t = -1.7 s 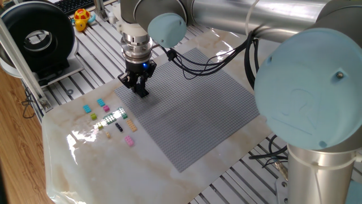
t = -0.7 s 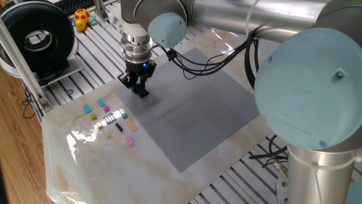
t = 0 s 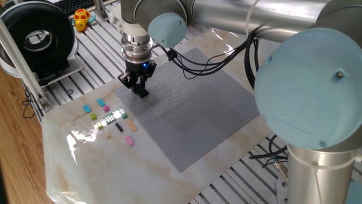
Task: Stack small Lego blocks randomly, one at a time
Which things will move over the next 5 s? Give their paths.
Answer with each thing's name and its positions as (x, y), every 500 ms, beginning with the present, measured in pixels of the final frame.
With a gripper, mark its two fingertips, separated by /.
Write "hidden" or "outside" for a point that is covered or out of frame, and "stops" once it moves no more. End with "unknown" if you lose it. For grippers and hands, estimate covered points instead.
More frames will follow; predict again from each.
gripper: (135, 89)/(141, 86) (135, 89)/(141, 86) (133, 90)/(142, 85) (133, 89)/(142, 85) (132, 89)/(142, 84) (134, 88)/(144, 83) (141, 84)/(142, 84) (144, 83)/(144, 83) (144, 84)/(144, 83) stops

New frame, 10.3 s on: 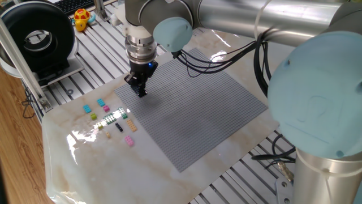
gripper: (142, 86)/(142, 86) (137, 86)/(138, 85) (137, 86)/(137, 86) (137, 86)/(137, 86) (135, 85)/(135, 85) (133, 85)/(134, 85) (135, 86)/(135, 86) (137, 85)/(137, 85) (139, 85)/(139, 84) (139, 84)/(139, 84) (142, 81)/(143, 81)

